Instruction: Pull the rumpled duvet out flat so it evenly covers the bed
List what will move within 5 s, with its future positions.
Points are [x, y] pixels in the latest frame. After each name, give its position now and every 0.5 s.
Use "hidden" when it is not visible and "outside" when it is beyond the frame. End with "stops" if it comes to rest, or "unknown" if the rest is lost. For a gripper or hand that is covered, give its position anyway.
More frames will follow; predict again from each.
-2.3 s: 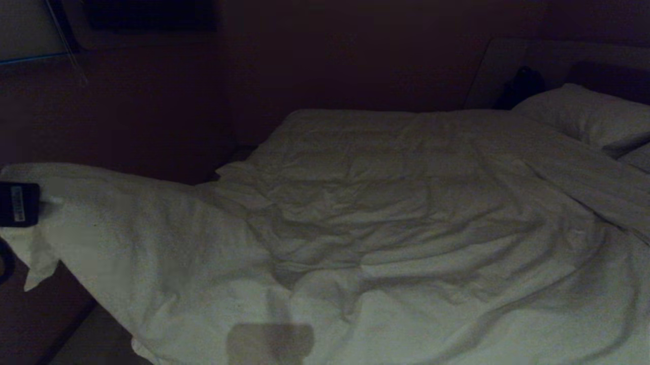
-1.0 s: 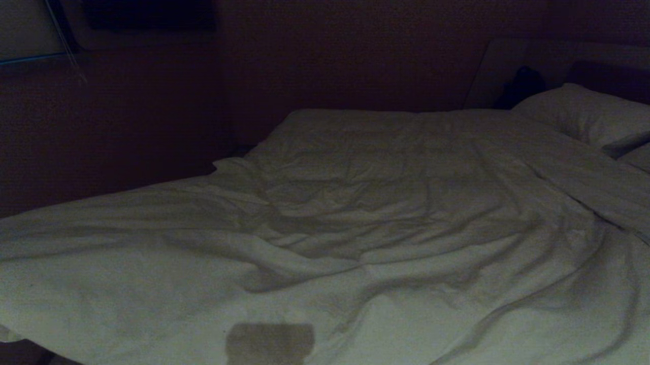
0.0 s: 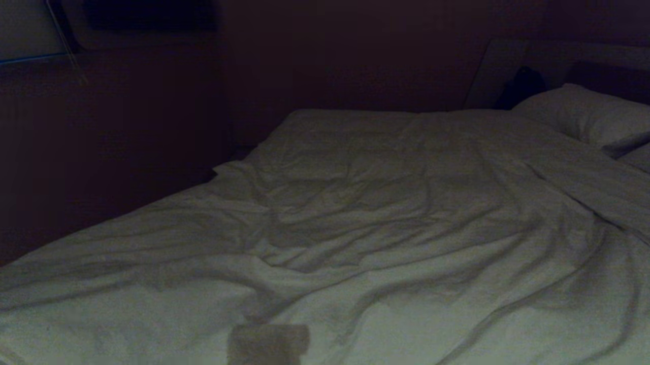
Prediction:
white duvet: [364, 255] [393, 252] [402, 251] stops
robot's left gripper: outside outside outside outside [60, 332] [79, 339] outside outside outside outside outside

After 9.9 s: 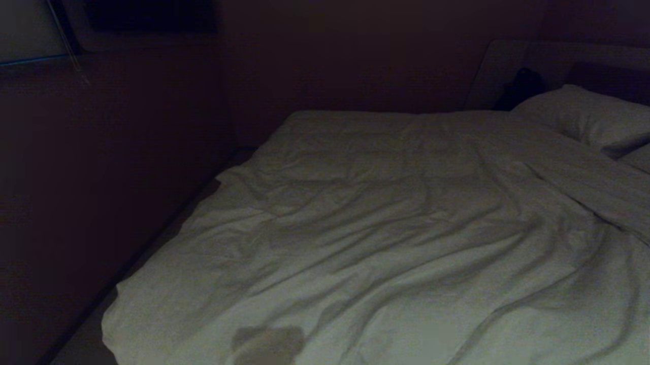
white duvet: [402, 251] [402, 251] [402, 251] [402, 251] [405, 243] [408, 235] [410, 225] stops

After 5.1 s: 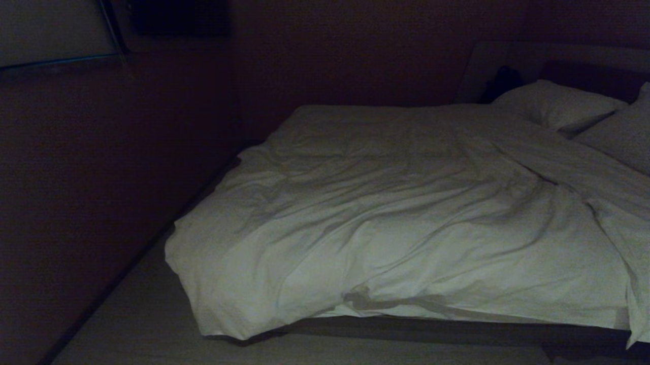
robot's right gripper: outside outside outside outside outside outside [576, 342] [534, 305] [507, 297] [481, 305] [454, 307]

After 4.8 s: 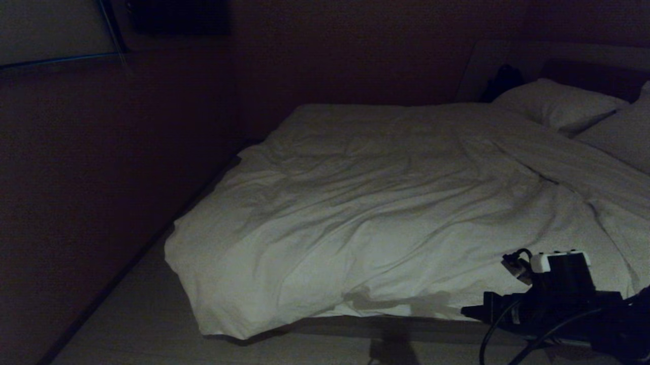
robot's right gripper: [466, 308] [449, 309] [439, 312] [433, 303] [425, 301] [420, 300] [413, 302] [402, 298] [396, 290] [385, 285] [378, 281]

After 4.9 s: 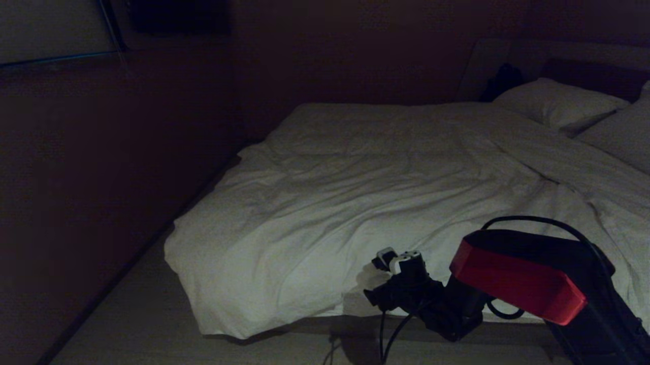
robot's right gripper: [380, 282] [374, 279] [375, 280] [375, 283] [374, 282] [374, 282] [377, 298] [377, 300] [371, 288] [367, 283] [367, 278]

